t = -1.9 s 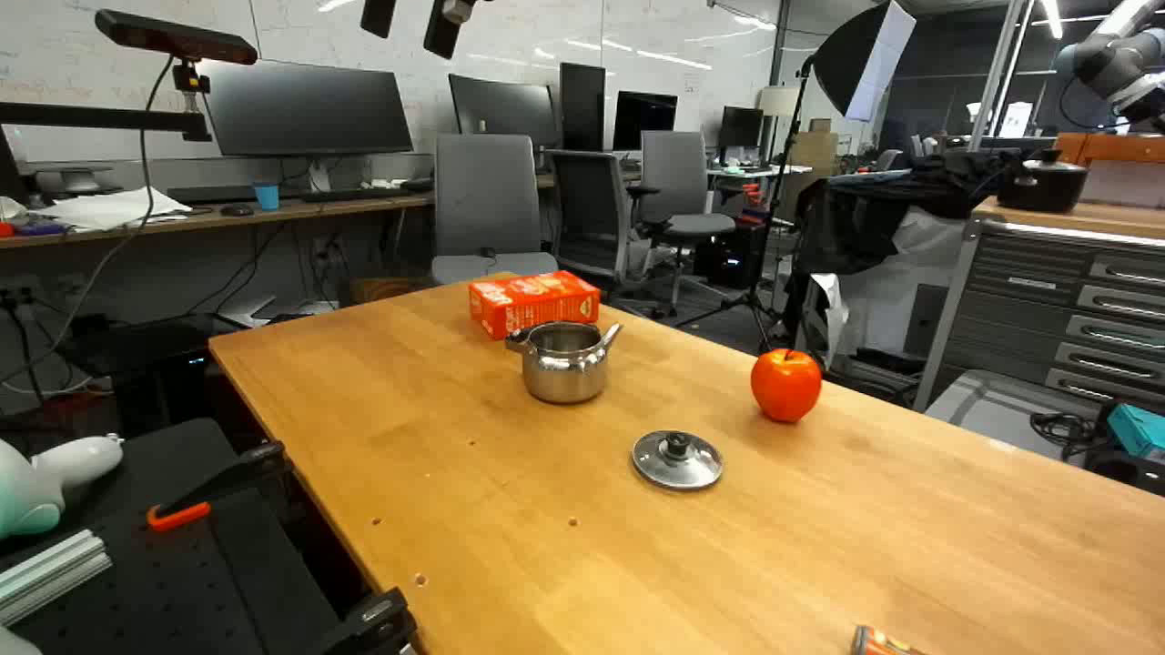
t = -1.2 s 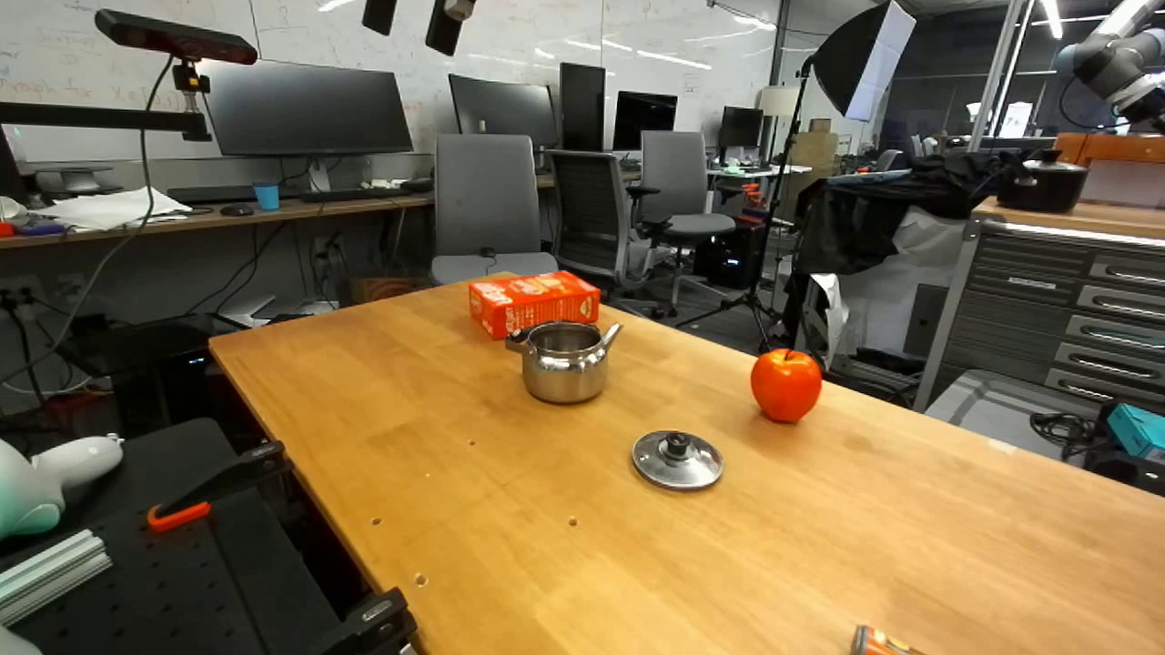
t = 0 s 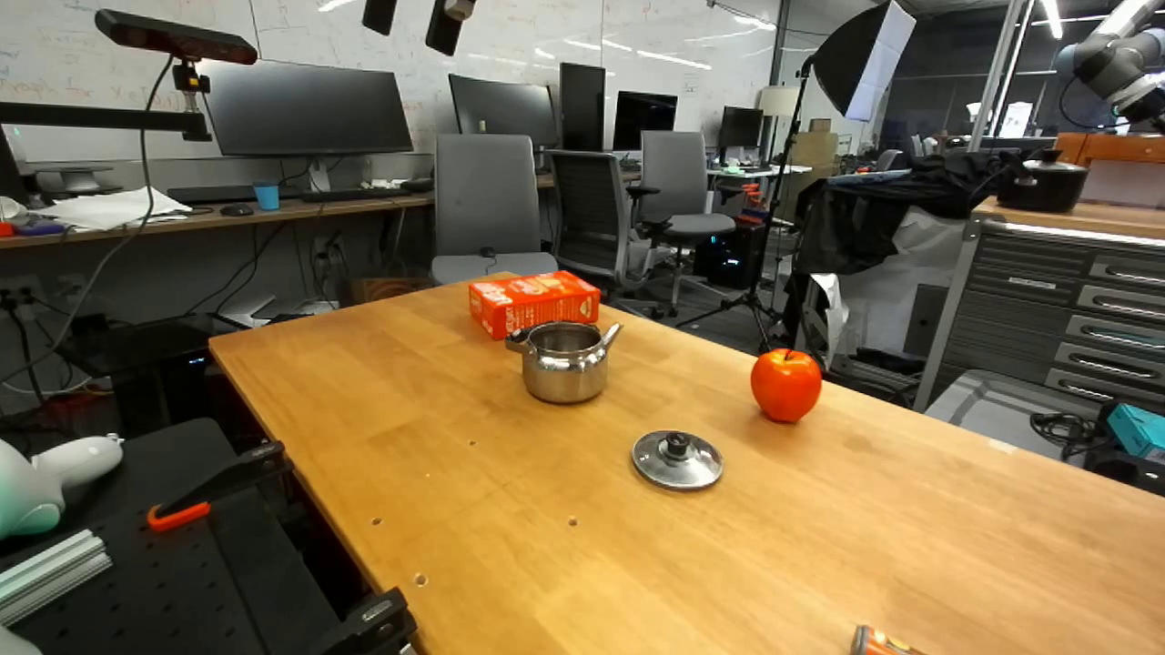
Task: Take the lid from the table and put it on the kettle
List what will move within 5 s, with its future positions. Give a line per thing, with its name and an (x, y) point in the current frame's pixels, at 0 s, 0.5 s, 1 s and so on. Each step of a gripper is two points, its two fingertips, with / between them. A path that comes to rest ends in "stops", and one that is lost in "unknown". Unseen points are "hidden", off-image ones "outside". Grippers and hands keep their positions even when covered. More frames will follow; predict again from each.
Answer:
gripper: (441, 49)/(380, 32) (440, 52)/(379, 34) (489, 48)/(428, 33) (567, 47)/(504, 36) (625, 54)/(565, 52) (642, 102)/(587, 94) (683, 147)/(627, 133) (703, 199)/(648, 179) (704, 246)/(651, 219) (716, 281)/(663, 248) (710, 329)/(656, 288)

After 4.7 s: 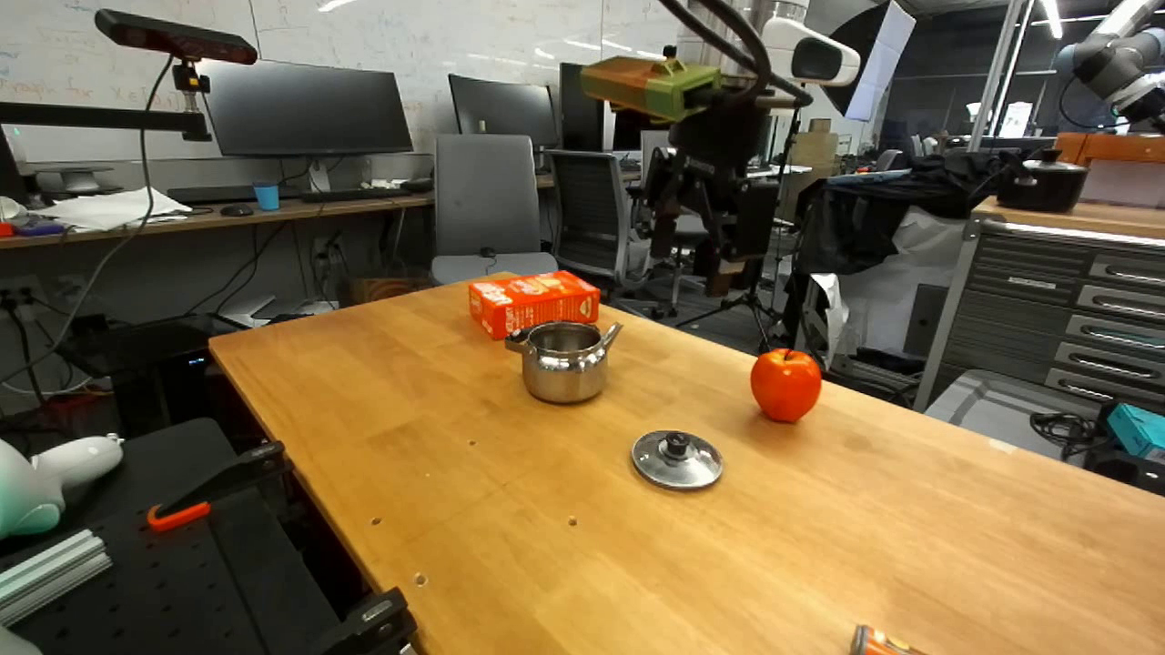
gripper: (716, 297)/(662, 261) (710, 344)/(654, 301) (715, 379)/(661, 332) (697, 401)/(649, 352) (697, 424)/(654, 373) (695, 441)/(656, 389) (699, 448)/(661, 396) (698, 460)/(661, 407) (691, 463)/(666, 424) (686, 452)/(675, 436) (687, 450)/(675, 435)

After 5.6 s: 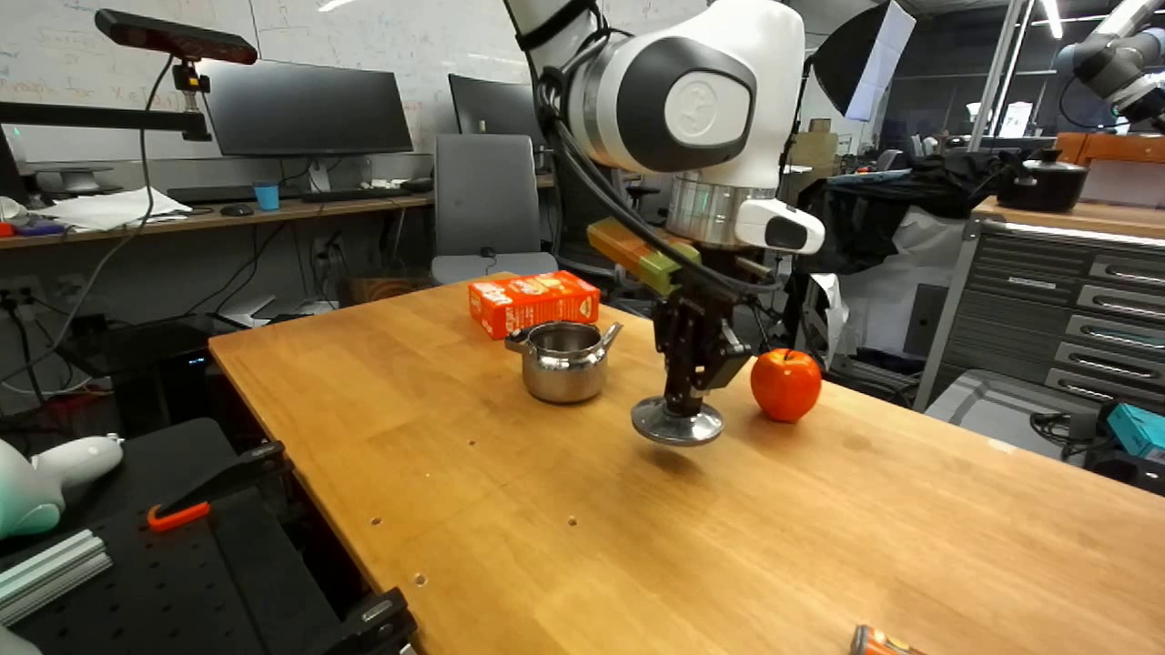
metal lid with black knob: (677, 420) (658, 362) (620, 314) (584, 288) (566, 283) (561, 291) (565, 306) (565, 319) (564, 326) (564, 331) (564, 335)
gripper: (688, 415)/(675, 402) (673, 355)/(657, 345) (629, 303)/(614, 296) (594, 279)/(578, 273) (575, 270)/(559, 264) (568, 285)/(553, 278) (575, 298)/(561, 291) (577, 312)/(563, 304) (573, 319)/(559, 312) stops

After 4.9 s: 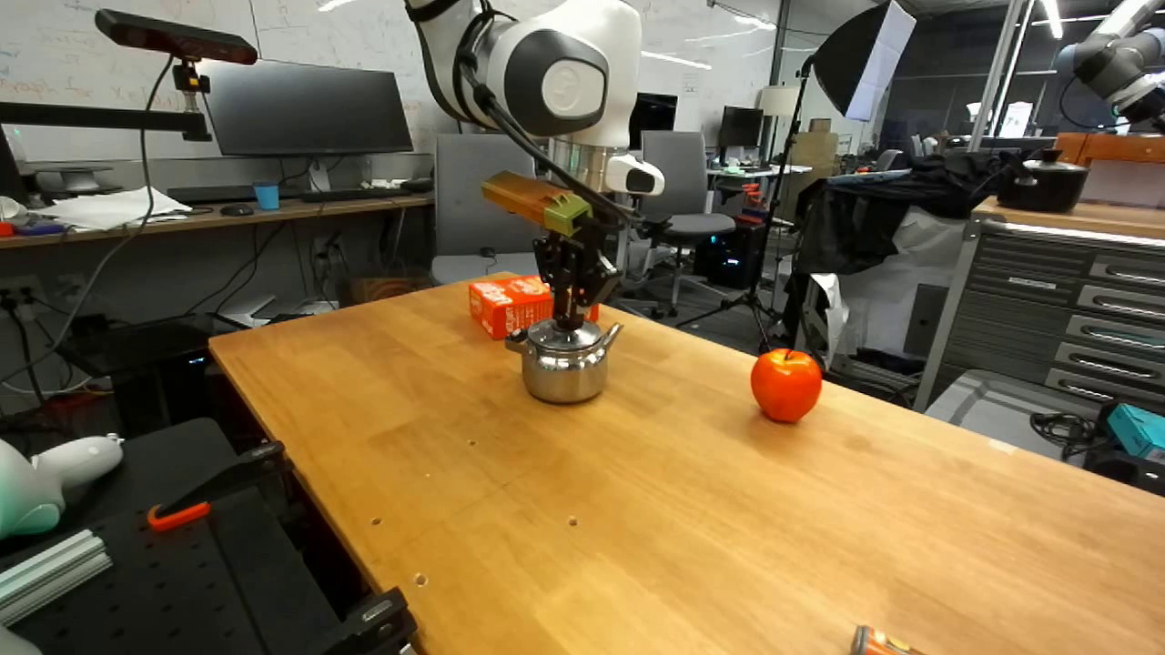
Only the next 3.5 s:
gripper: (574, 327)/(560, 319) (586, 323)/(548, 302) (594, 310)/(547, 286) (582, 290)/(531, 266) (574, 245)/(512, 227) (569, 208)/(497, 194) (519, 224)/(439, 196) (516, 225)/(436, 196)

